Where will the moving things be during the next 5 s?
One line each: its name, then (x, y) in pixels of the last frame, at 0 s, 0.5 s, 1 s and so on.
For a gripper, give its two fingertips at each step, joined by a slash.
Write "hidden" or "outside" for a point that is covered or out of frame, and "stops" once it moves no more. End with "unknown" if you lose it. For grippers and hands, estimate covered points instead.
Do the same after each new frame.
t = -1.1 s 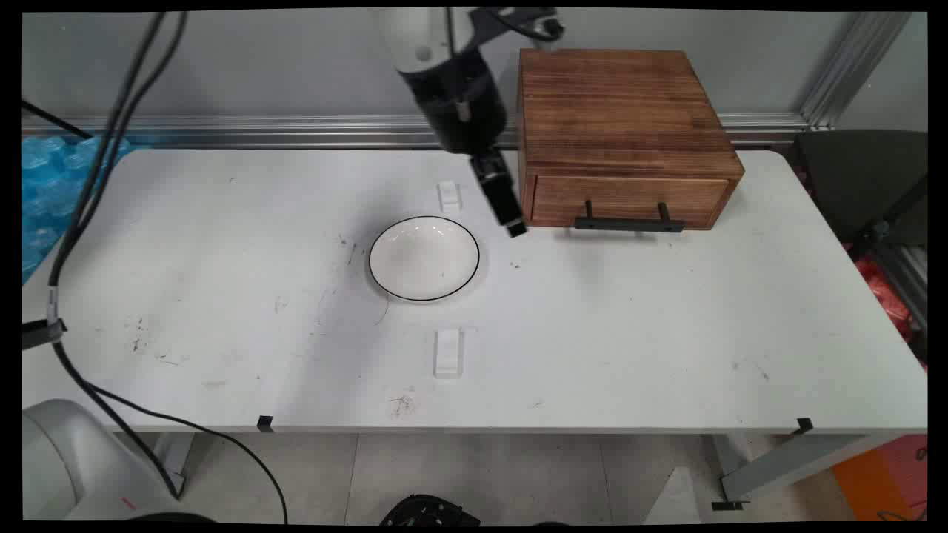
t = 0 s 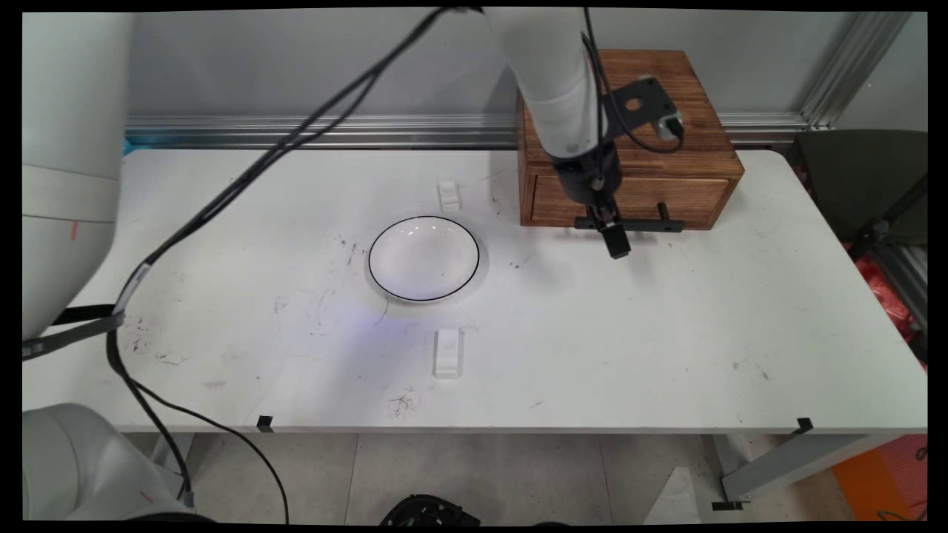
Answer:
wooden drawer with black handle: (625, 195) (625, 195) (625, 195) (625, 195) (625, 195) (625, 196) (626, 197) (627, 199) (630, 209) (635, 223) (643, 240)
black robot gripper: (621, 255)/(606, 210) (636, 262)/(623, 216) (646, 268)/(633, 221) (649, 265)/(636, 218) (651, 262)/(639, 215) (651, 260)/(639, 214) (639, 267)/(629, 218) (628, 274)/(619, 223) (634, 295)/(624, 241) (641, 329)/(631, 269) (644, 370)/(634, 302)

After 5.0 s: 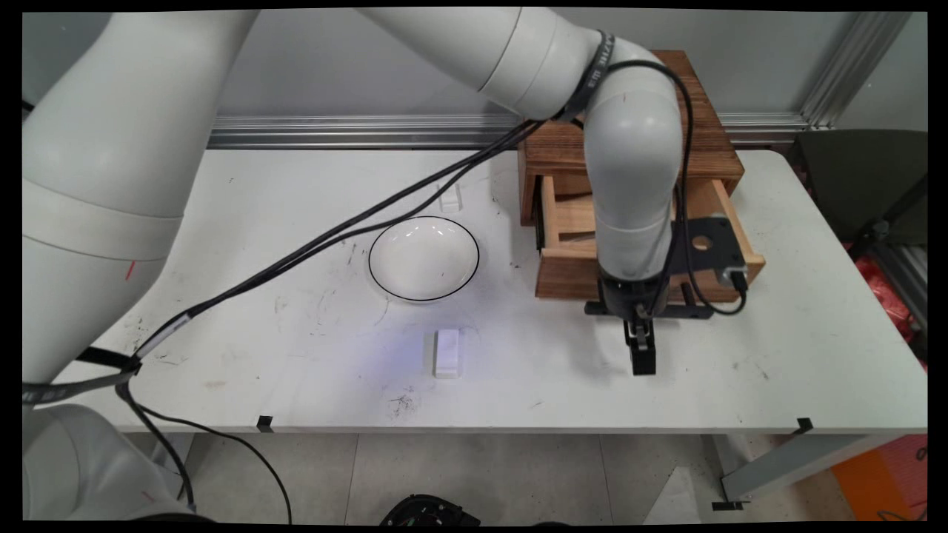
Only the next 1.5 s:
wooden drawer with black handle: (643, 240) (650, 258) (657, 275) (661, 282)
black robot gripper: (644, 370)/(634, 302) (653, 420)/(641, 342) (668, 468)/(654, 379) (675, 489)/(660, 394)

